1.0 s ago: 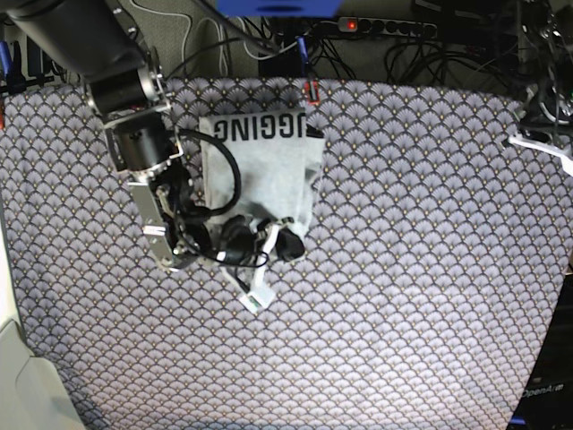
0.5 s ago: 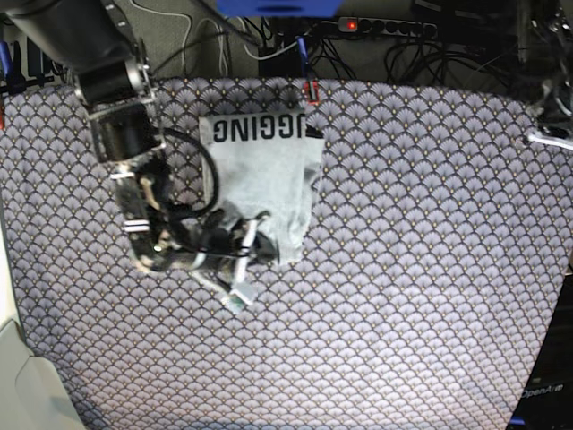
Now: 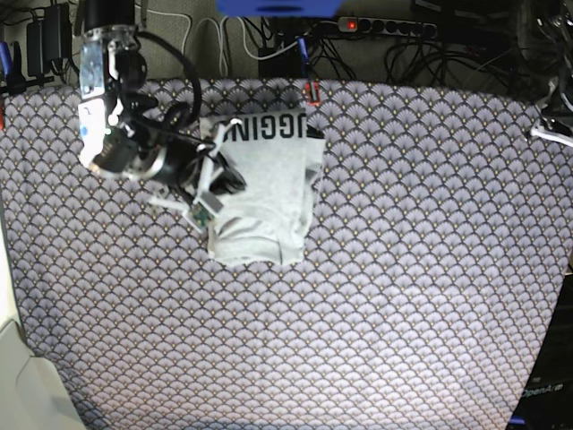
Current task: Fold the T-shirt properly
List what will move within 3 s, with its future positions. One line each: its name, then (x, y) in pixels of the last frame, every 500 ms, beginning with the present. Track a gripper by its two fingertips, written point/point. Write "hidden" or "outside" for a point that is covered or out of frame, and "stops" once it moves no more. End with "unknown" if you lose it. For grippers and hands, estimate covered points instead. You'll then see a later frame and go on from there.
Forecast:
robot's left gripper: (547, 135)/(546, 135) (561, 128)/(560, 128) (566, 103)/(565, 103) (457, 41)/(456, 41) (405, 7)/(404, 7) (386, 2)/(385, 2) (387, 12)/(386, 12)
robot's right gripper: (241, 188)/(239, 190) (252, 147)/(251, 148) (185, 120)/(183, 122) (95, 42)/(93, 43) outside outside (165, 11)/(164, 11)

